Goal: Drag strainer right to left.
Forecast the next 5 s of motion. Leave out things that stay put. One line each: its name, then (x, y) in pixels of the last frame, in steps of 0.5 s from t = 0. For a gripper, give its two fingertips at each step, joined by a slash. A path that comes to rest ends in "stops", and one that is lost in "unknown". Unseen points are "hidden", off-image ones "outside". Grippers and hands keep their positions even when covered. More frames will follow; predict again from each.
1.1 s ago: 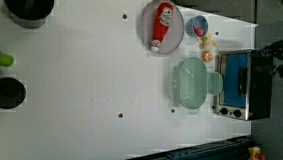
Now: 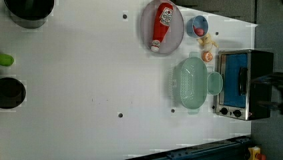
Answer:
green oval strainer: (191, 83) (191, 83) (191, 83) (190, 86) (186, 86) (178, 82) (164, 85) (149, 82) (136, 81) (126, 81) (114, 82)
black two-finger gripper: (251, 81)/(256, 103) (193, 89)/(202, 107) (188, 71)/(191, 90) (180, 76)/(181, 96) (177, 77)/(178, 97) (167, 76)/(168, 96) (150, 79)/(152, 100) (134, 74)/(133, 95) (120, 75)/(121, 98) (109, 74)/(110, 98) (94, 76)/(96, 100)

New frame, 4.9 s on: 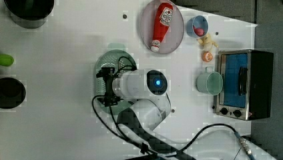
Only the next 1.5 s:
green oval strainer: (116, 81) (108, 86) stops
black two-finger gripper: (96, 75)/(98, 99) (88, 79)/(90, 103) (109, 79)/(117, 101) (204, 51)/(210, 77)

